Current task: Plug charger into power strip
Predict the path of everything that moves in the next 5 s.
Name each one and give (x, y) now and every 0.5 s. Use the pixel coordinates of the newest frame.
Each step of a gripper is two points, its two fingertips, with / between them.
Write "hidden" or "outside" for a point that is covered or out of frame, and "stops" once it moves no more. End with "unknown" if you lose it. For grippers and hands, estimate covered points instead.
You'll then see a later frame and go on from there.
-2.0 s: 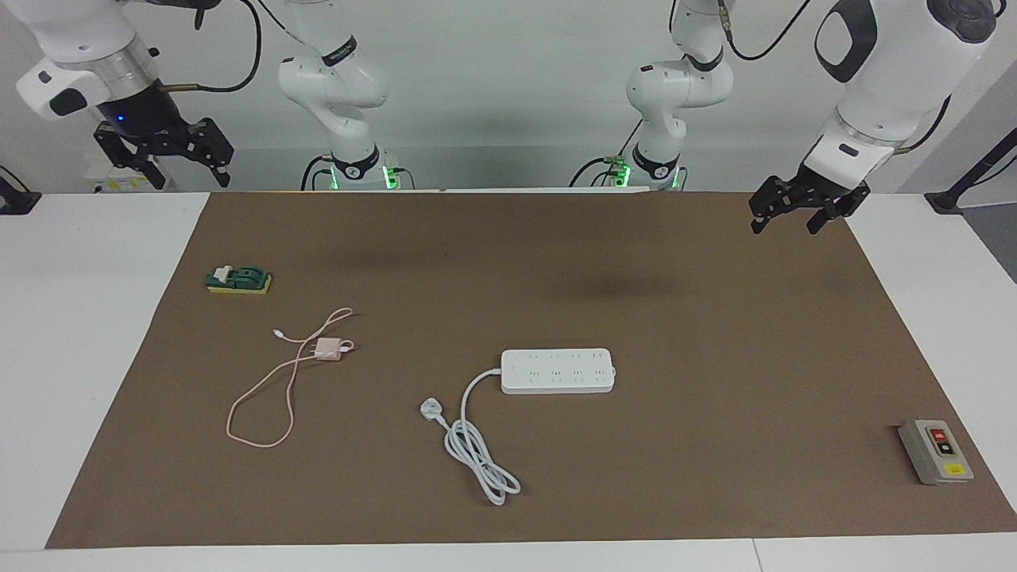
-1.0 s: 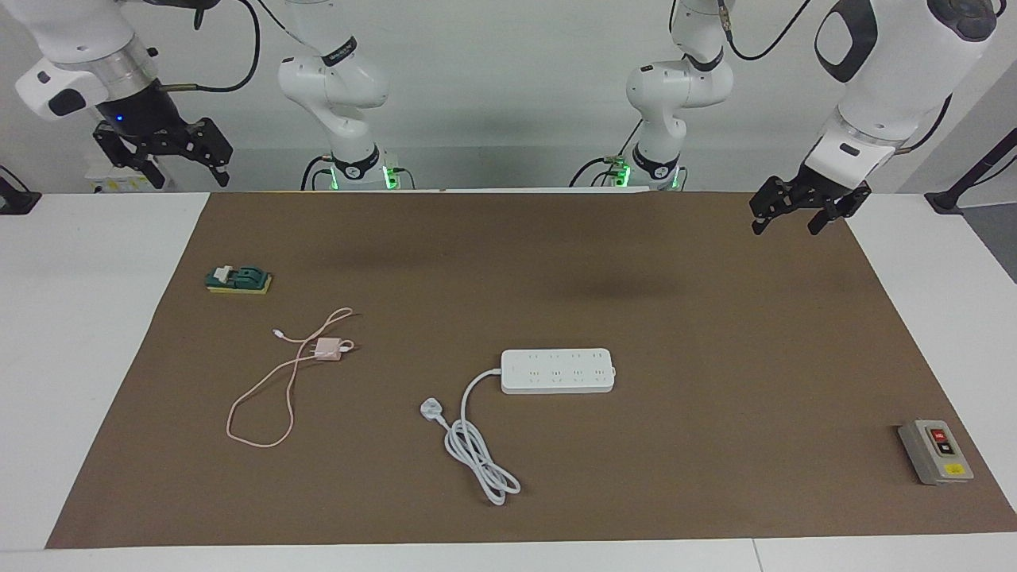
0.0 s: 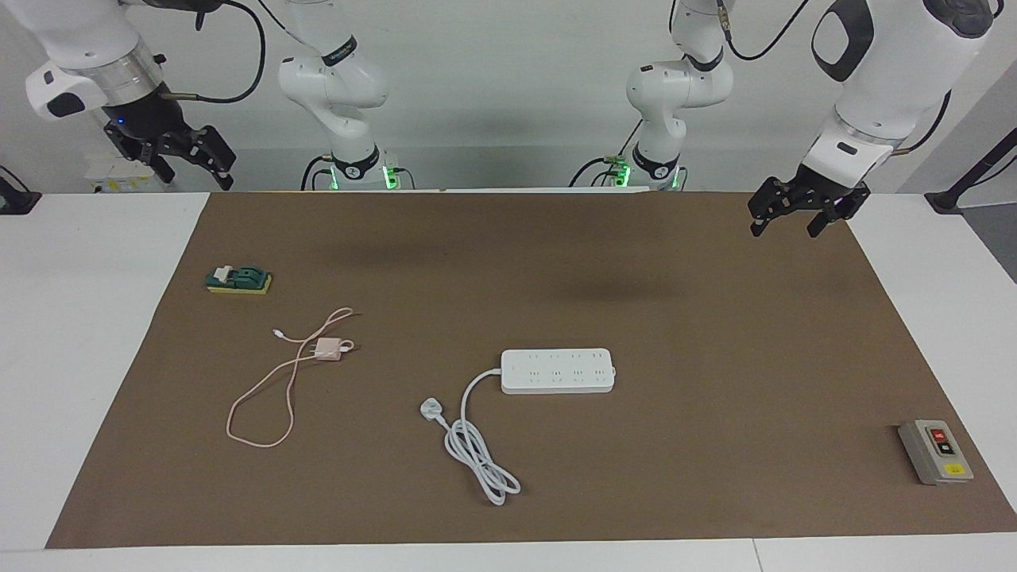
robot's left gripper: (759, 231)/(811, 231) (745, 232)/(798, 233) (709, 235)/(758, 242) (652, 225)/(683, 245) (614, 228)/(622, 259) (562, 261)/(557, 290) (534, 255)/(525, 288) (531, 278)/(528, 306) (526, 281)/(524, 307) (518, 275)/(516, 301) (517, 278)/(513, 305)
robot's right gripper: (171, 179)/(226, 185) (203, 194)/(239, 217) (239, 242)/(250, 275) (268, 279)/(268, 317) (287, 293)/(285, 334) (307, 308)/(303, 349) (315, 318)/(313, 357) (321, 328)/(318, 367) (326, 329)/(324, 367) (327, 330)/(324, 367) (330, 337)/(329, 362)

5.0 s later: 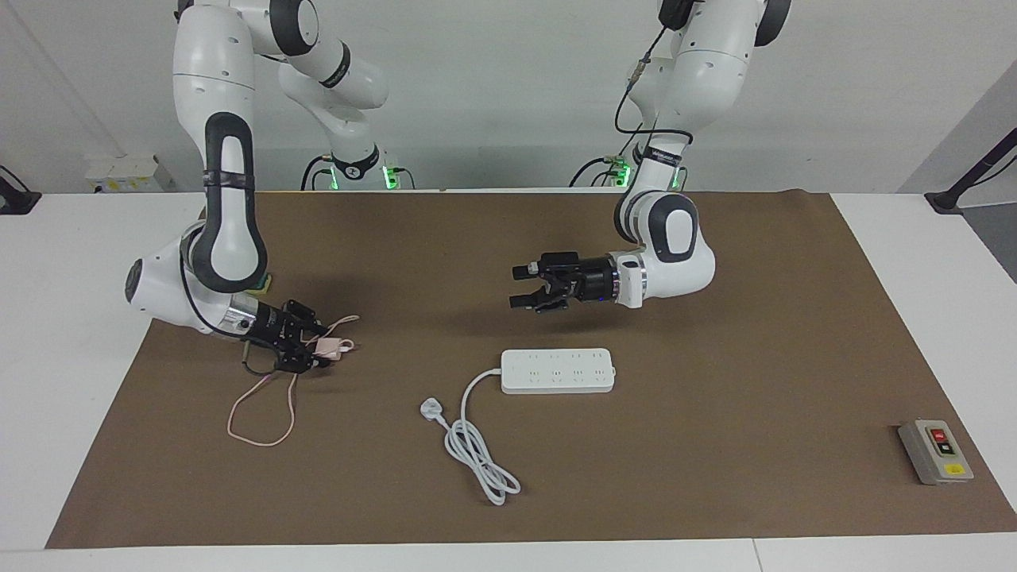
pink charger with cable: (329, 348) (330, 345) (346, 346) (377, 327) (409, 315) (449, 309) (483, 310) (491, 310) stops
robot's left gripper: (517, 276)/(513, 304) (512, 283)/(507, 309) (510, 283)/(507, 311) (511, 285)/(508, 313) (511, 287)/(509, 315) (504, 286)/(502, 313) (499, 285)/(499, 312) (497, 285)/(497, 312) (491, 284)/(492, 314) (488, 290)/(491, 320) (488, 292)/(491, 322)
robot's right gripper: (330, 336)/(328, 364) (332, 340)/(331, 360) (346, 341)/(345, 362) (378, 322)/(379, 343) (411, 308)/(412, 330) (450, 301)/(453, 323) (484, 304)/(487, 325) stops

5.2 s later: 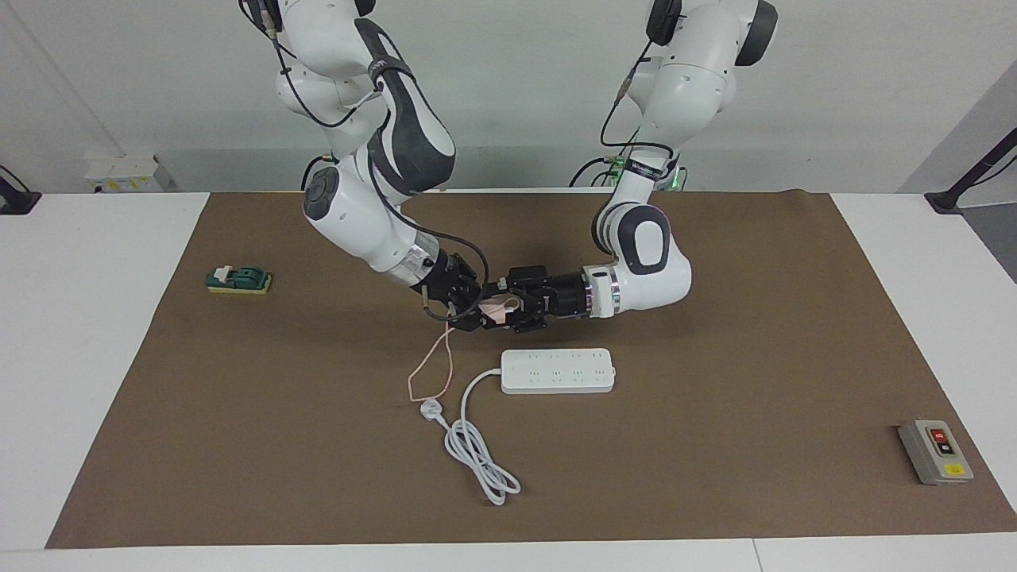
pink charger with cable: (493, 311) (494, 311) (494, 311) (494, 312) (494, 313) (494, 313) (493, 315) (506, 326) (524, 335) (543, 308) (547, 299)
robot's left gripper: (488, 292)/(491, 323) (489, 298)/(493, 326) (490, 299)/(494, 328) (488, 300)/(492, 327) (483, 309)/(484, 320) (482, 309)/(483, 319) (482, 309)/(484, 320) (491, 325)/(494, 334) (512, 337)/(515, 343) (532, 312)/(536, 316) (532, 300)/(538, 306)
robot's right gripper: (488, 304)/(491, 325) (489, 304)/(492, 325) (490, 303)/(493, 324) (490, 303)/(493, 324) (490, 303)/(493, 324) (489, 298)/(493, 327) (485, 291)/(489, 332) (463, 297)/(464, 338) (399, 296)/(401, 336) (335, 294)/(350, 325) (272, 289)/(308, 307)

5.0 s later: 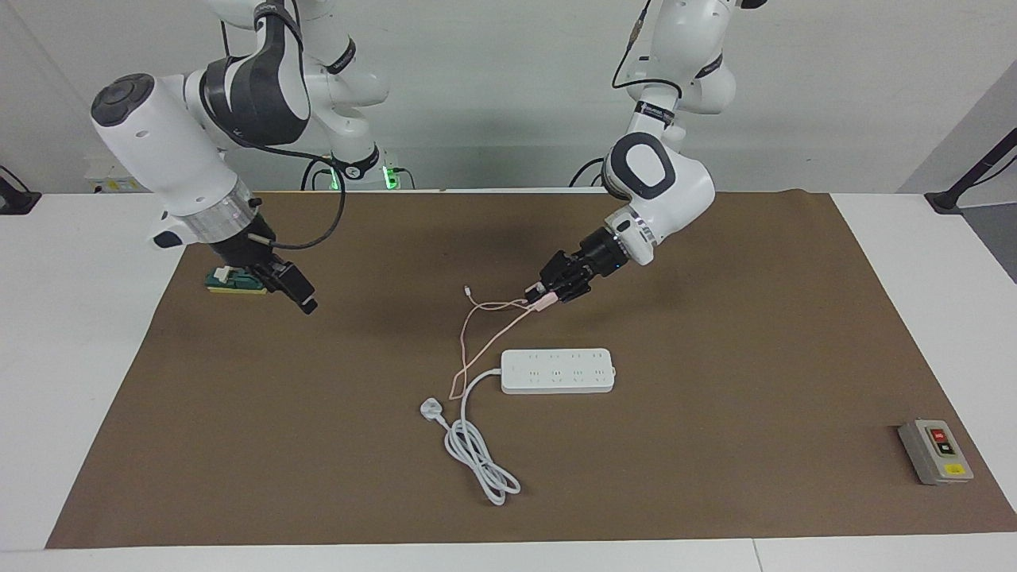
pink charger with cable: (543, 299) (593, 300) (663, 293) (722, 265) (750, 249) (769, 248) (809, 244) (861, 238) (795, 254) (729, 283) (663, 317)
robot's left gripper: (531, 301)/(537, 307) (580, 300)/(589, 309) (649, 293)/(662, 301) (711, 257)/(728, 259) (733, 250)/(749, 251) (755, 250)/(772, 250) (783, 249)/(799, 245) (862, 236)/(876, 231) (793, 265)/(797, 253) (734, 299)/(727, 286) (670, 333)/(665, 319)
robot's right gripper: (277, 289)/(311, 309) (227, 278)/(277, 285) (212, 239)/(268, 238) (192, 202)/(250, 200) (173, 178)/(234, 178) stops

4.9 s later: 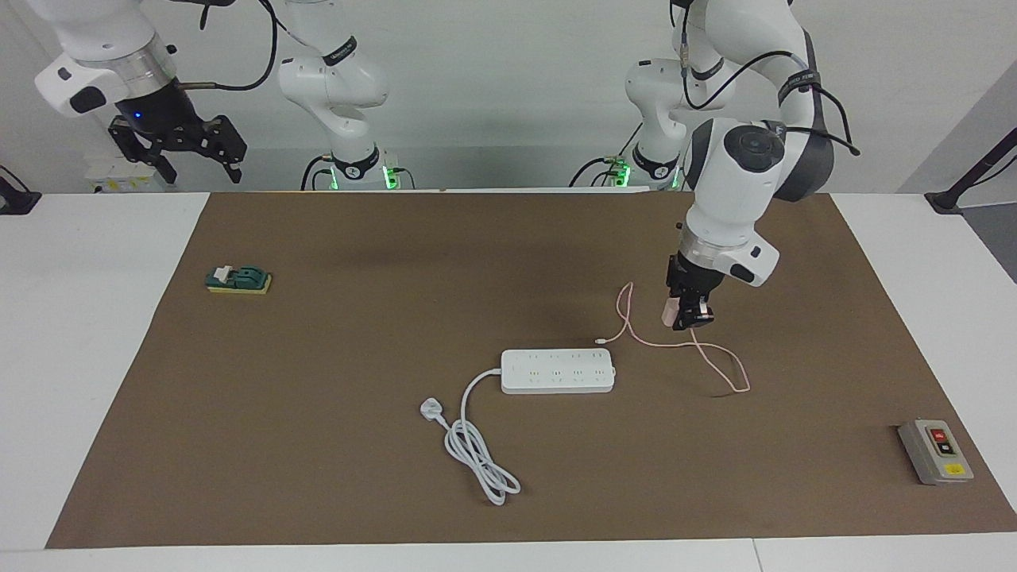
pink charger with cable: (672, 313) (631, 331) (620, 349) (613, 358) (596, 357) (597, 348) stops
robot's left gripper: (680, 327)/(674, 313) (637, 342)/(634, 327) (625, 363)/(622, 348) (619, 372)/(616, 357) (600, 370)/(598, 355) (602, 361)/(600, 347) stops

